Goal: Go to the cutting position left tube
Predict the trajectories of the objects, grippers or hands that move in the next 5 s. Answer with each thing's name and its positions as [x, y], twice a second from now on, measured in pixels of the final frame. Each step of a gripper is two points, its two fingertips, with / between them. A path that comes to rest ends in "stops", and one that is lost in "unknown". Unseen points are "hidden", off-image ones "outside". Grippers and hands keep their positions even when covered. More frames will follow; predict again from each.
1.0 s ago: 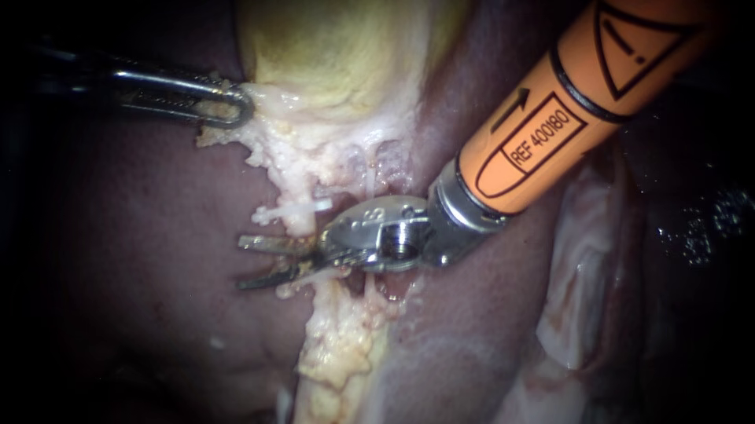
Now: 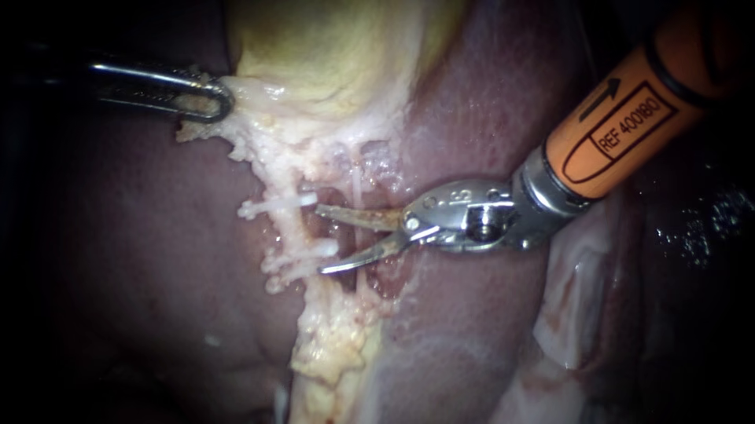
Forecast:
pale tube with white clips: [293, 230] [293, 230] [290, 230] [284, 230] [274, 230] [263, 231] [268, 232] [273, 233] [275, 236] [274, 240] [274, 245]
right gripper (scissors): [316, 210]/[320, 271] [335, 197]/[340, 254] [303, 216]/[313, 274] [283, 227]/[271, 285] [252, 221]/[242, 276] [221, 216]/[214, 267] [218, 221]/[214, 273] [216, 226]/[215, 278] [212, 231]/[214, 284] [208, 234]/[212, 289] [204, 238]/[209, 294]

